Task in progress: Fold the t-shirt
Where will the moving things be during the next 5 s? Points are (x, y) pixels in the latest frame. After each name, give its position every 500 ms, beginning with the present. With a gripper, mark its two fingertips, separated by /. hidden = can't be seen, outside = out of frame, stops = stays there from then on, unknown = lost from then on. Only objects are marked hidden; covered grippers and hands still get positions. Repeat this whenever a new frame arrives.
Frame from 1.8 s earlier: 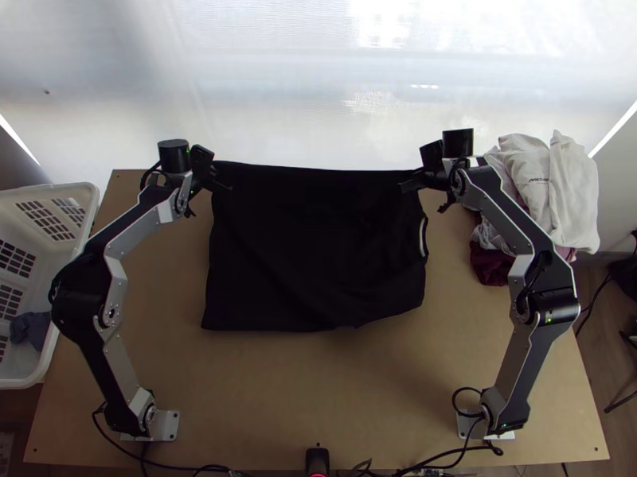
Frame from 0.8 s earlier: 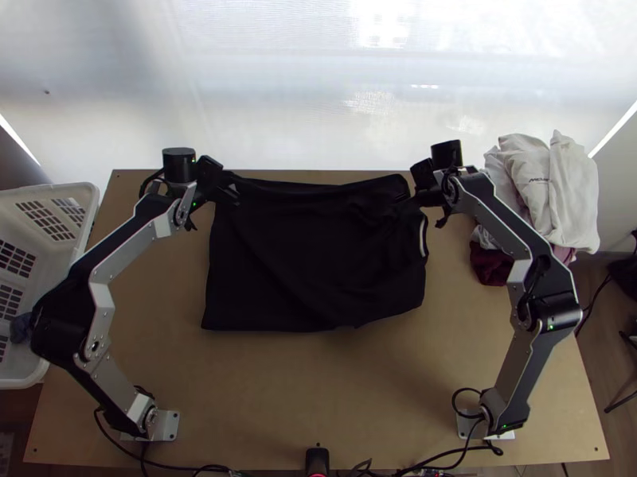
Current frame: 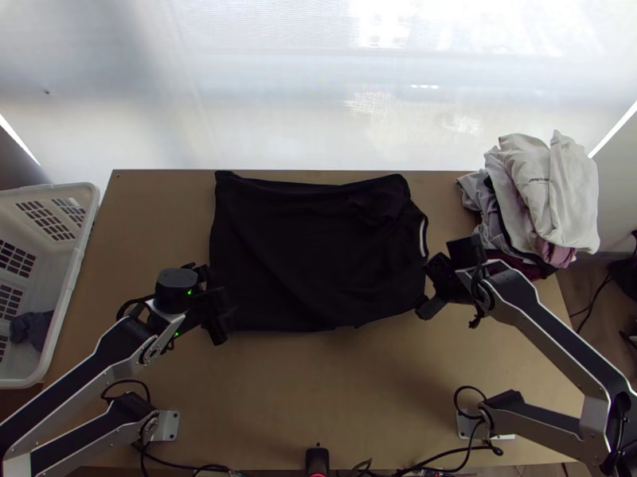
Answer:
black t-shirt: (315, 254) (315, 254) (315, 254) (315, 254) (315, 254) (315, 254) (315, 254) (315, 254) (314, 255) (313, 269) (316, 287)
robot's left gripper: (226, 272)/(240, 305) (221, 299)/(229, 333) (221, 299)/(228, 328) (224, 306)/(227, 315) (226, 306)/(227, 307) (224, 308)/(228, 336) (225, 309)/(226, 341) (226, 310)/(227, 332) (224, 320)/(224, 320) (203, 324)/(203, 324) (177, 326)/(177, 326)
robot's right gripper: (411, 297)/(437, 273) (406, 324)/(429, 296) (400, 322)/(423, 295) (399, 316)/(411, 300) (397, 308)/(397, 308) (397, 307)/(398, 307) (399, 308)/(400, 308) (400, 309)/(400, 309) (400, 311)/(400, 311) (413, 336)/(414, 336) (435, 345)/(435, 345)

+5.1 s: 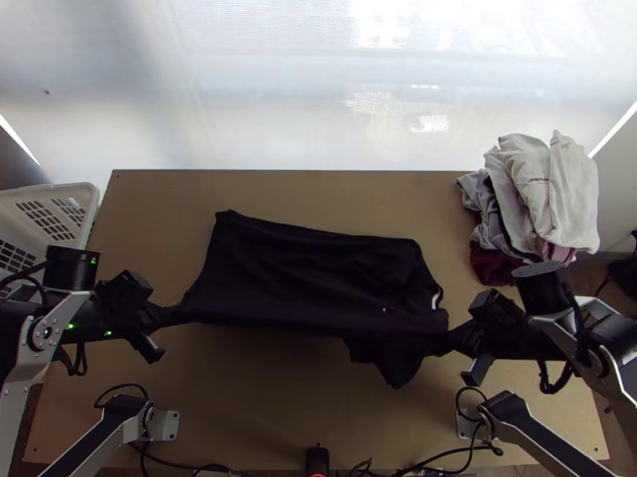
black t-shirt: (317, 289) (321, 288) (323, 286) (310, 312) (310, 306) (316, 285) (314, 268) (311, 259) (311, 266) (311, 276) (311, 277)
robot's left gripper: (173, 319)/(173, 319) (157, 285)/(157, 285) (117, 253)/(118, 253) (70, 275)/(71, 276) (94, 222)/(95, 223) (174, 193)/(175, 193) (195, 165)/(195, 165) (201, 167)/(202, 167) (208, 198)/(209, 198) (198, 228)/(199, 229) (203, 251)/(203, 252)
robot's right gripper: (439, 341)/(439, 341) (456, 300)/(456, 300) (493, 264)/(493, 264) (534, 276)/(535, 276) (505, 251)/(505, 250) (449, 218)/(449, 218) (430, 189)/(430, 189) (417, 183)/(417, 183) (405, 199)/(405, 199) (415, 229)/(415, 229) (414, 259)/(415, 259)

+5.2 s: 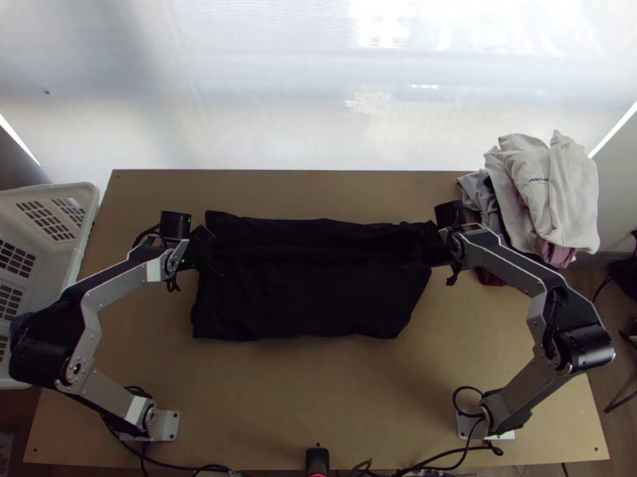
robot's left gripper: (209, 256)/(210, 256) (210, 250)/(224, 264) (201, 238)/(223, 259) (176, 217)/(202, 239) (188, 254)/(208, 283) (198, 288)/(210, 322) (211, 292)/(220, 325) (221, 310)/(225, 343) (231, 317)/(233, 350) (236, 311)/(240, 344) (238, 310)/(241, 328)
robot's right gripper: (411, 264)/(411, 264) (400, 277)/(410, 271) (400, 277)/(424, 263) (402, 263)/(431, 247) (403, 288)/(431, 268) (399, 338)/(421, 309) (400, 354)/(416, 320) (389, 351)/(403, 316) (380, 344)/(395, 310) (369, 339)/(384, 306) (366, 333)/(379, 307)

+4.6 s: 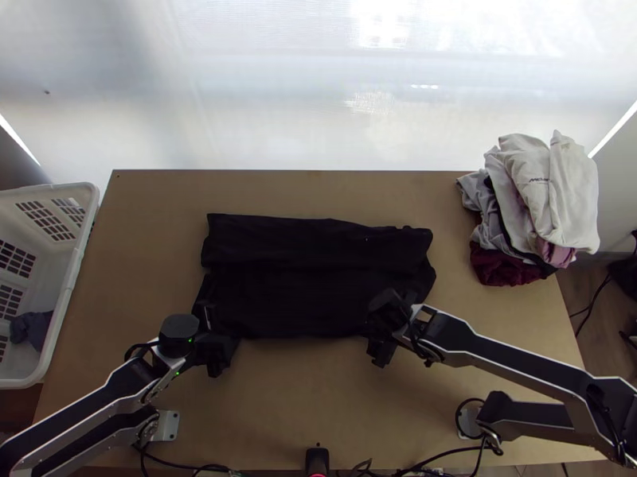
black t-shirt: (313, 279) (313, 278) (313, 277) (314, 281) (315, 295) (315, 289) (316, 283) (317, 280) stops
robot's left gripper: (236, 308)/(240, 340) (241, 311)/(243, 327) (245, 317)/(245, 317) (231, 320)/(231, 320) (225, 345)/(225, 345) (237, 301)/(237, 301) (229, 275)/(229, 275) (231, 261)/(231, 261) (230, 259)/(232, 264) (216, 243)/(228, 269) (181, 228)/(196, 254)
robot's right gripper: (368, 338)/(383, 306) (366, 332)/(378, 308) (371, 323)/(372, 321) (382, 333)/(382, 332) (389, 350)/(390, 349) (381, 314)/(381, 314) (386, 298)/(387, 298) (391, 288)/(391, 288) (390, 276)/(396, 268) (396, 268)/(414, 252) (412, 255)/(434, 238)

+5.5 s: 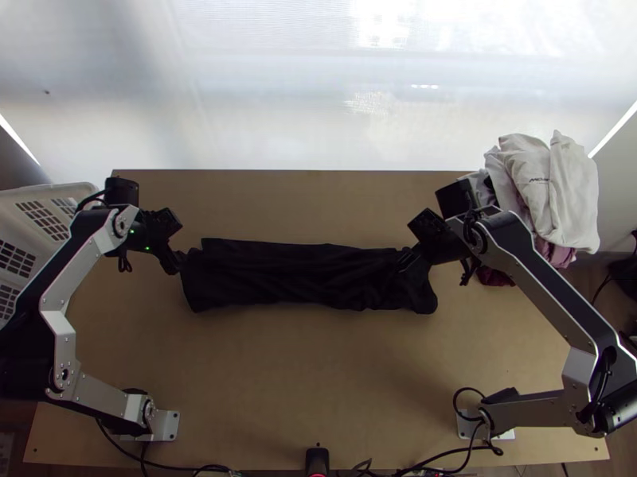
black t-shirt: (311, 276) (311, 276) (311, 276) (311, 276) (311, 276) (311, 276) (311, 276) (311, 276) (313, 275) (319, 273) (336, 272)
robot's left gripper: (171, 234)/(187, 260) (199, 246)/(213, 276) (207, 257)/(225, 290) (222, 257)/(238, 288) (238, 286)/(246, 317) (237, 286)/(240, 316) (232, 272)/(236, 301) (226, 267)/(230, 296) (229, 270)/(231, 283) (246, 263)/(246, 265) (289, 259)/(289, 261)
robot's right gripper: (393, 267)/(413, 249) (382, 277)/(402, 258) (361, 271)/(363, 269) (349, 277)/(349, 277) (348, 272)/(348, 272) (348, 273)/(348, 273) (350, 277)/(350, 277) (352, 273)/(352, 273) (353, 273)/(353, 273) (352, 274)/(352, 274) (363, 260)/(363, 260)

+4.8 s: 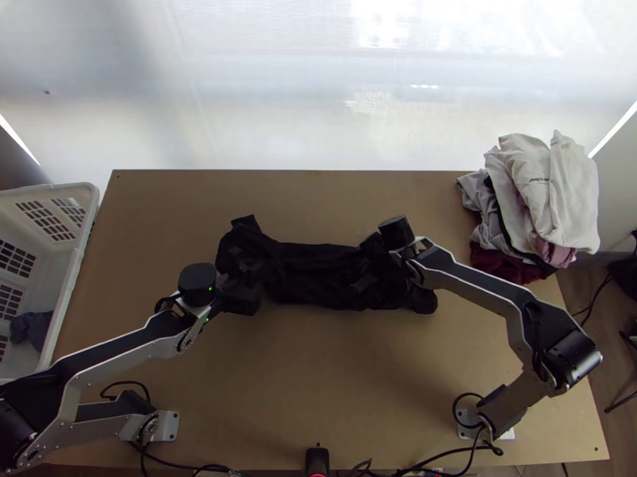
black t-shirt: (324, 272) (350, 272) (374, 271) (384, 274) (388, 275) (392, 276) stops
robot's left gripper: (267, 261)/(266, 263) (319, 252)/(319, 253) (386, 256)/(385, 257) (431, 276)/(420, 287) (463, 260)/(445, 277) (452, 260)/(437, 282) (437, 262)/(424, 286) (414, 257)/(401, 283) (390, 239)/(382, 267) (352, 230)/(357, 264) (350, 243)/(359, 275)
robot's right gripper: (352, 269)/(352, 269) (392, 253)/(392, 253) (440, 252)/(440, 252) (471, 263)/(471, 263) (477, 266)/(477, 266) (473, 271)/(473, 271) (448, 278)/(448, 278) (446, 280)/(446, 280) (430, 282)/(430, 282) (394, 274)/(394, 274) (378, 275)/(378, 275)

